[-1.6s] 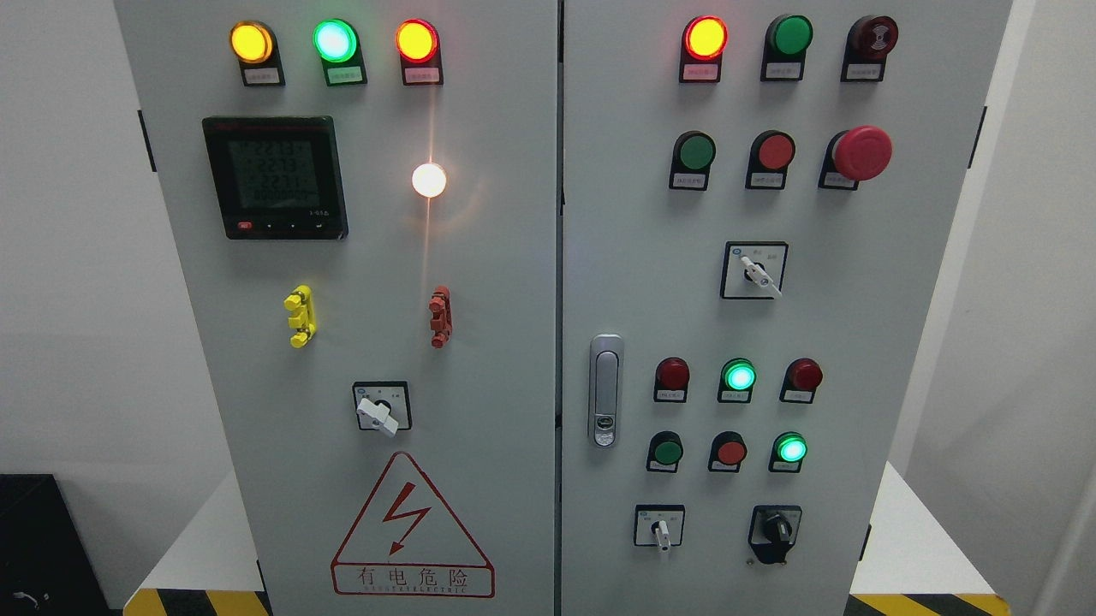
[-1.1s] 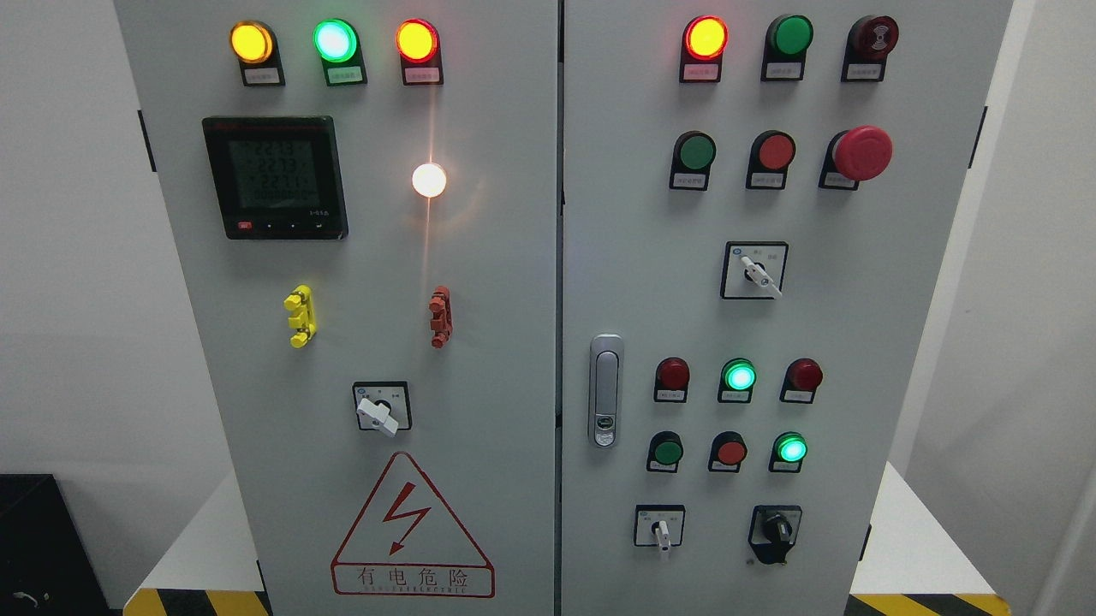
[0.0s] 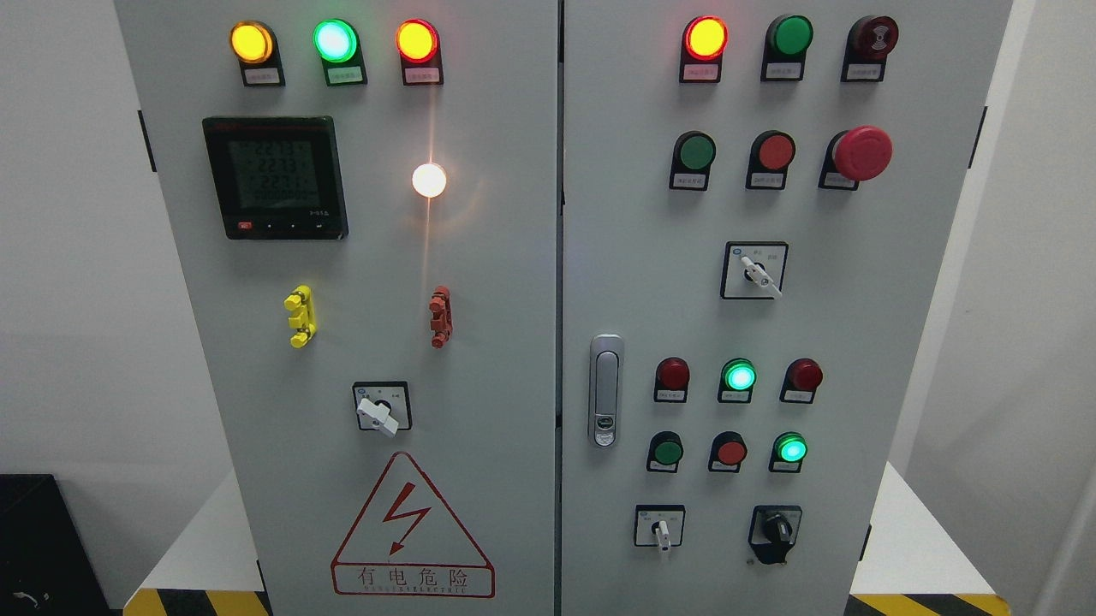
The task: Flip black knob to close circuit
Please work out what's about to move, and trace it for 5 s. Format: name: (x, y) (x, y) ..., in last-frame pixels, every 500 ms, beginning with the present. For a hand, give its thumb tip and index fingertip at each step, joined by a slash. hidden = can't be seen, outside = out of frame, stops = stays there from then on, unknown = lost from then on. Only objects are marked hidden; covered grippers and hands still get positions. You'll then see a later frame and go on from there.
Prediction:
grey robot hand: outside outside outside outside outside outside outside (771, 614)/(846, 607) (759, 593)/(826, 582) (756, 577)/(823, 567) (752, 561)/(821, 553)

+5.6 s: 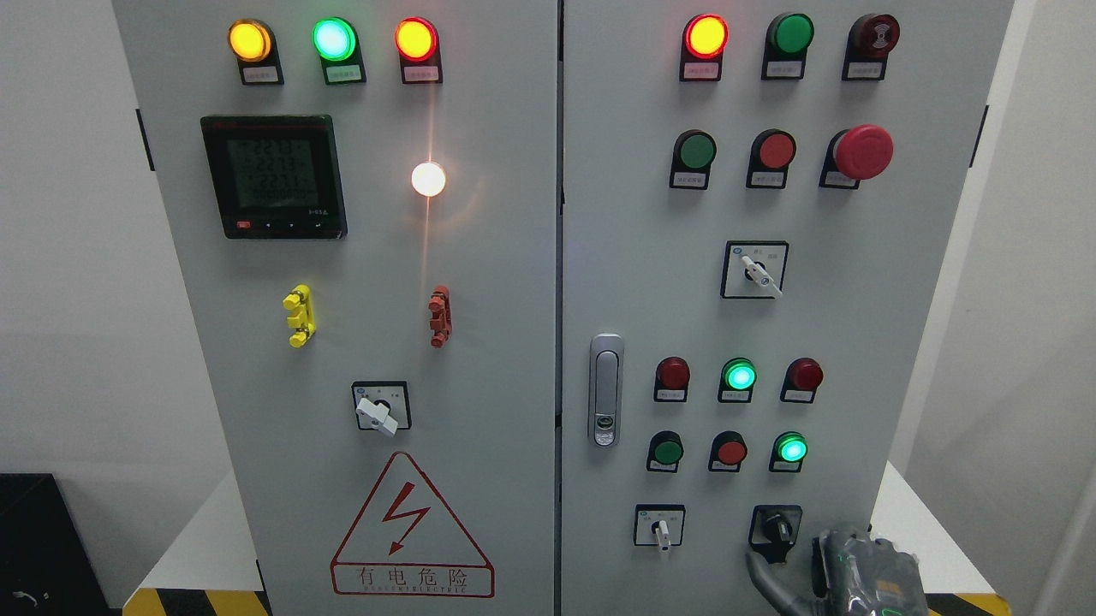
grey robot hand: (748, 551)/(819, 541) (752, 551)/(821, 539) (755, 551)/(823, 539) (759, 553)/(827, 541) (759, 551)/(829, 541) (763, 552)/(833, 540) (767, 552)/(837, 539) (774, 554)/(844, 539) (781, 554)/(850, 538) stops

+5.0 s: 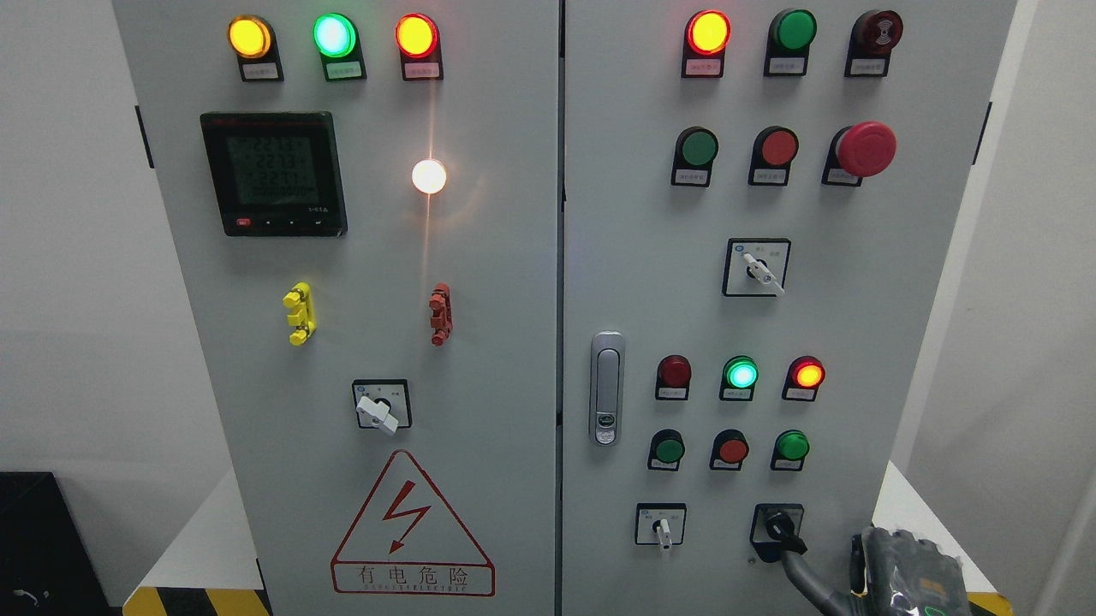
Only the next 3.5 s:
grey robot hand: (788, 554)/(858, 537) (781, 549)/(851, 534) (767, 546)/(841, 532) (769, 559)/(837, 549) outside outside outside outside

